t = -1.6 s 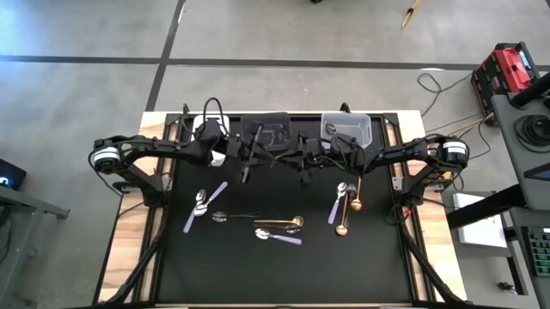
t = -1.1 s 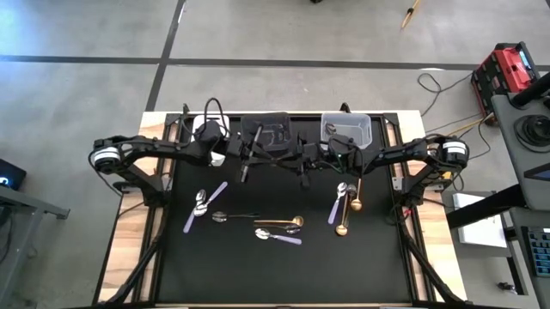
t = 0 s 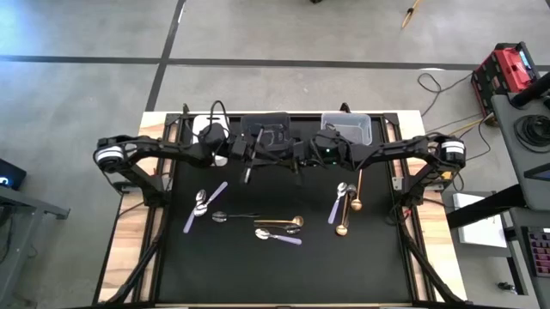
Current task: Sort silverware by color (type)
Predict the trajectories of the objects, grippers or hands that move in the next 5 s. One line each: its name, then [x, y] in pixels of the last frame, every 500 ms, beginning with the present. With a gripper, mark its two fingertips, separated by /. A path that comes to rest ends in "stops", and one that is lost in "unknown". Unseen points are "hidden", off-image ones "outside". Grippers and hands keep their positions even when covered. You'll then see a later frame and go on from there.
gold spoon: [279, 156] [287, 153] [294, 150] [297, 149] [294, 151] [290, 154] [290, 154] [290, 154] [283, 145] [270, 129] [266, 124]
left gripper: [278, 158]/[275, 160] [278, 153]/[275, 160] [278, 148]/[275, 160] [279, 145]/[276, 161] [281, 145]/[278, 162] [282, 144]/[280, 163] [281, 148]/[280, 159] [279, 152]/[279, 155] [273, 143]/[273, 146] [261, 128]/[261, 131] [257, 124]/[257, 127]
right gripper: [277, 154]/[277, 158] [287, 152]/[287, 155] [298, 149]/[298, 153] [303, 149]/[303, 152] [300, 151]/[300, 154] [297, 153]/[297, 157] [297, 154]/[297, 157] [297, 152]/[297, 158] [304, 147]/[304, 160] [313, 143]/[312, 160] [315, 143]/[314, 160]

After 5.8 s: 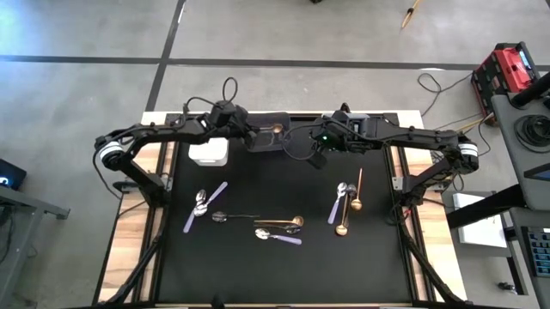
gold spoon: [268, 129] [264, 132] [260, 136] [260, 135] [264, 131] [270, 126] [272, 124] [275, 125] [277, 127] [281, 132] [286, 142]
left gripper: [260, 128]/[260, 131] [260, 131]/[259, 134] [260, 133]/[258, 137] [259, 132]/[257, 136] [261, 128]/[260, 131] [264, 121]/[262, 124] [260, 118]/[260, 121] [261, 118]/[262, 125] [262, 119]/[265, 129] [265, 122]/[270, 136] [273, 130]/[278, 149]
right gripper: [314, 144]/[313, 161] [314, 145]/[313, 162] [314, 146]/[313, 163] [313, 146]/[312, 163] [312, 146]/[310, 163] [299, 142]/[297, 160] [290, 129]/[284, 142] [290, 129]/[286, 139] [290, 129]/[287, 136] [292, 134]/[291, 138] [299, 145]/[297, 149]

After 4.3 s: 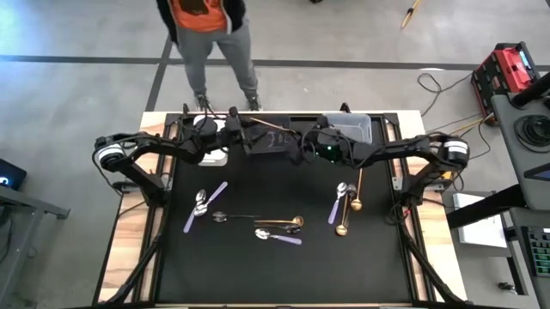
gold spoon: [278, 128] [284, 138] [289, 147] [292, 150] [295, 153] [296, 155] [293, 148] [284, 135] [268, 128] stops
left gripper: [262, 119]/[266, 131] [270, 127]/[275, 144] [277, 134]/[281, 154] [279, 137]/[280, 156] [281, 140]/[279, 158] [280, 144]/[278, 158] [277, 146]/[277, 150] [267, 135]/[267, 138] [254, 128]/[254, 131] [259, 130]/[259, 134] [260, 131]/[260, 134]
right gripper: [290, 130]/[288, 134] [296, 141]/[295, 144] [302, 150]/[300, 153] [303, 151]/[301, 155] [303, 153]/[302, 157] [303, 153]/[302, 158] [304, 147]/[303, 157] [308, 141]/[307, 154] stops

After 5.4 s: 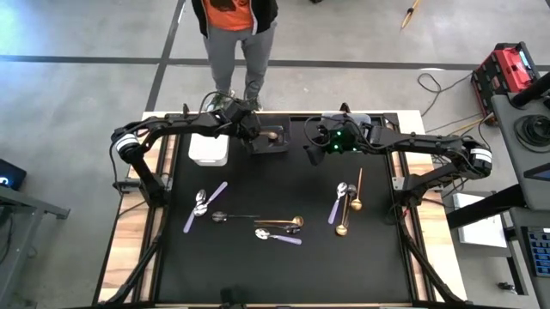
left gripper: [260, 131]/[260, 135] [260, 130]/[256, 142] [260, 129]/[255, 143] [261, 128]/[253, 145] [259, 129]/[249, 148] [257, 132]/[242, 152] [245, 130]/[243, 141] [241, 130]/[243, 136] stops
right gripper: [309, 141]/[308, 154] [309, 141]/[308, 154] [309, 141]/[308, 154] [309, 141]/[308, 154] [309, 141]/[307, 155] [307, 142]/[305, 155] [300, 139]/[298, 152] [295, 142]/[293, 155] [297, 154]/[298, 167] [317, 171]/[319, 183] [327, 183]/[331, 194]

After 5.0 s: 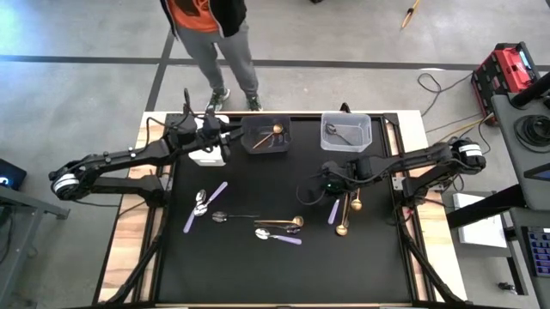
silver spoon with purple handle: [337, 202] [337, 202] [337, 202] [337, 202] [333, 202] [328, 201] [321, 199] [304, 181] [297, 178] stops
right gripper: [327, 183]/[331, 194] [328, 189]/[336, 198] [330, 196]/[341, 201] [333, 199]/[341, 202] [331, 201]/[336, 203] [326, 201]/[331, 202] [321, 201]/[325, 199] [307, 186]/[310, 183] stops

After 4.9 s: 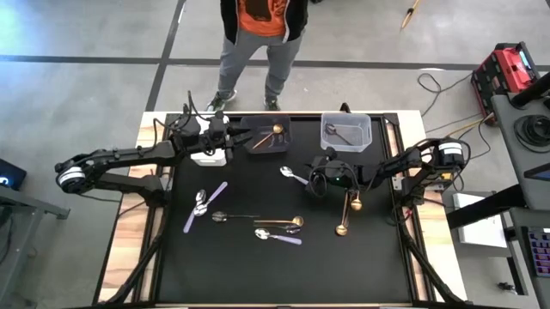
silver spoon with purple handle: [298, 179] [296, 179] [292, 179] [292, 179] [292, 180] [290, 176] [287, 165] [285, 157] [285, 155] stops
left gripper: [251, 130]/[253, 137] [251, 130]/[253, 137] [251, 130]/[253, 137] [251, 130]/[253, 137] [251, 130]/[253, 137] [253, 130]/[255, 139] [257, 131]/[259, 144] [262, 132]/[263, 148] [266, 133]/[266, 146] [270, 133]/[269, 145] [273, 133]/[271, 143]
right gripper: [307, 185]/[308, 182] [303, 185]/[305, 182] [300, 185]/[302, 182] [298, 186]/[302, 181] [298, 185]/[301, 181] [295, 180]/[298, 177] [291, 169]/[293, 166] [287, 160]/[289, 157] [288, 158]/[289, 155] stops

